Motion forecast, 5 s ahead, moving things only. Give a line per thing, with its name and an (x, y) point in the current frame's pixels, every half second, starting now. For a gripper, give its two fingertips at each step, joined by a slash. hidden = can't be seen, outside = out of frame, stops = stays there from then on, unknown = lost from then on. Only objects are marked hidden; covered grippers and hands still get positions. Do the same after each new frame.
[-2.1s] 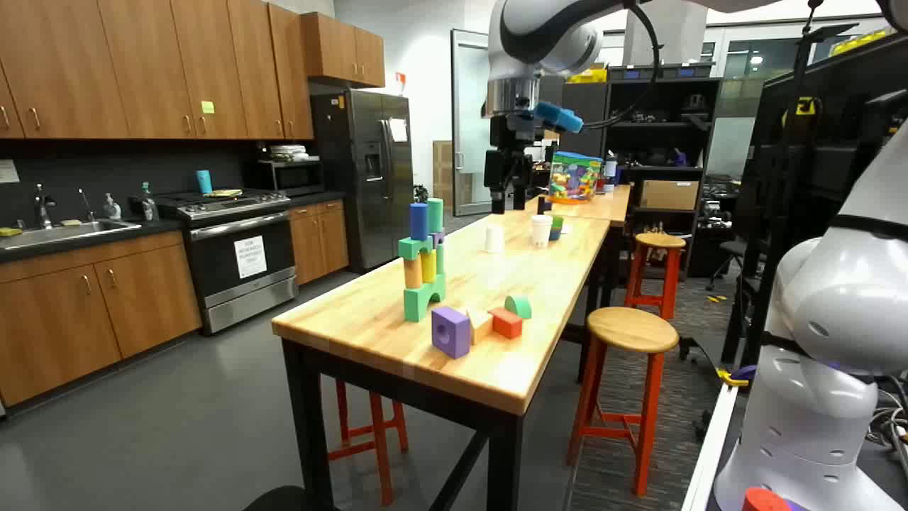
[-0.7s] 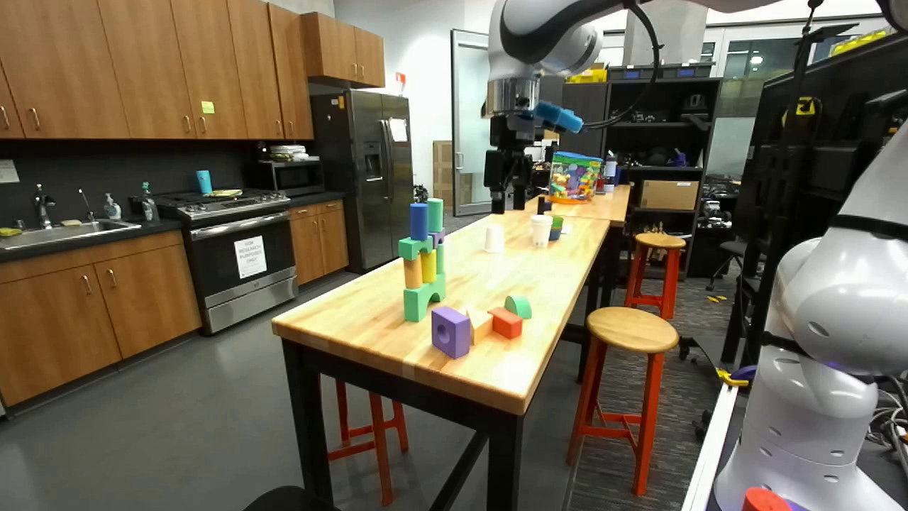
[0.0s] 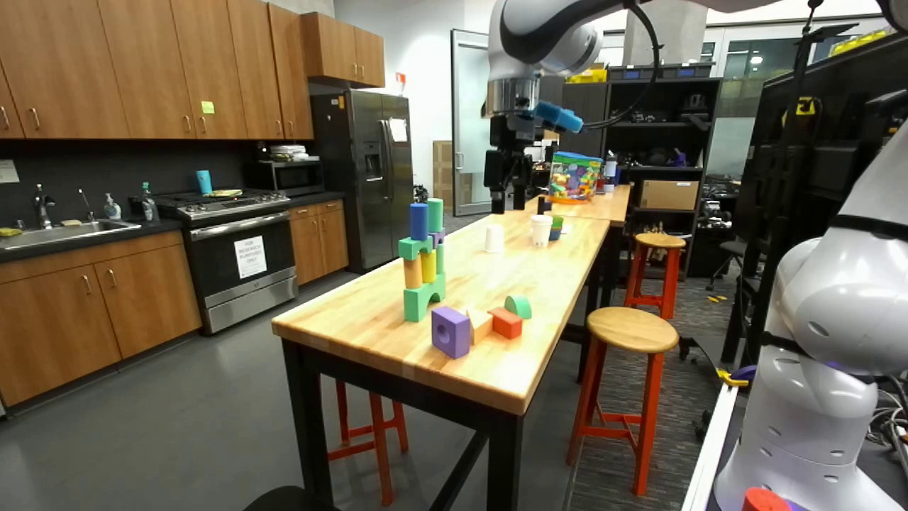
gripper: (517, 213)/(498, 217) (517, 213)/(498, 217) (510, 230)/(491, 236) (486, 257)/(464, 267) (475, 274)/(447, 285) (467, 279)/(437, 291) (468, 287)/(435, 300) (466, 297)/(433, 310) (463, 306)/(430, 319) (464, 310)/(431, 324) (461, 316)/(440, 326)

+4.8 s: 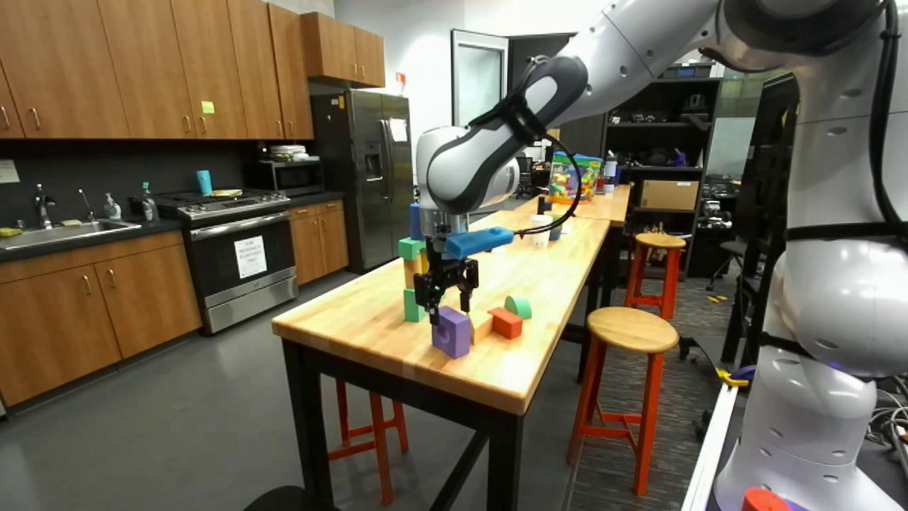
purple block with round hole: (451, 332) (452, 331) (450, 316) (443, 225) (439, 174) (438, 169) (420, 166) (416, 159) (413, 153) (409, 153) (417, 148)
gripper: (464, 313)/(435, 325) (458, 319)/(444, 325) (456, 310)/(443, 315) (450, 219)/(438, 221) (445, 155)/(433, 155) (445, 159)/(434, 160) (430, 158)/(415, 157) (425, 155)/(407, 153) (423, 146)/(405, 141) (422, 147)/(403, 142) (429, 143)/(412, 137)

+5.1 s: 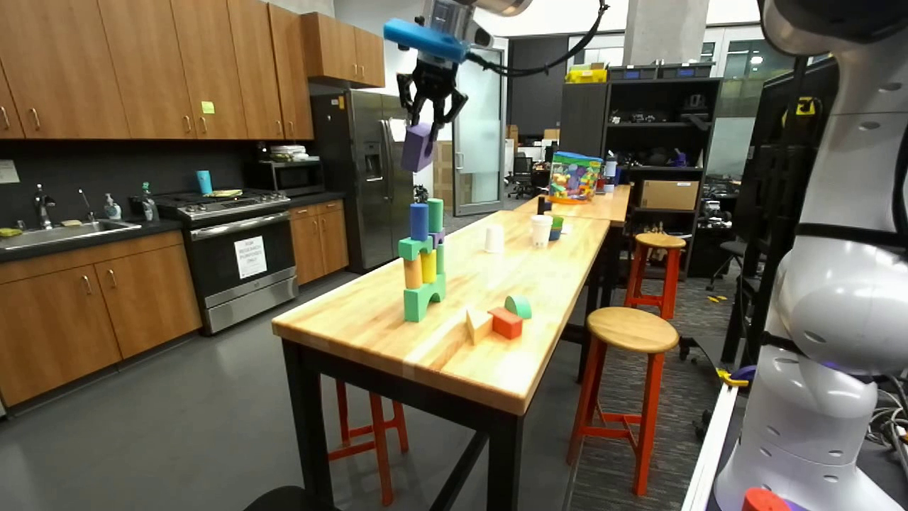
purple block with round hole: (418, 148) (428, 146) (429, 147) (431, 156) (425, 155) (424, 155) (423, 159) (423, 163) (423, 166) stops
gripper: (431, 142)/(414, 136) (437, 141)/(424, 135) (437, 141)/(424, 135) (439, 149)/(425, 144) (435, 146)/(421, 143) (435, 146)/(421, 143) (435, 146)/(421, 143) (433, 155)/(419, 153) (433, 161)/(419, 159) stops

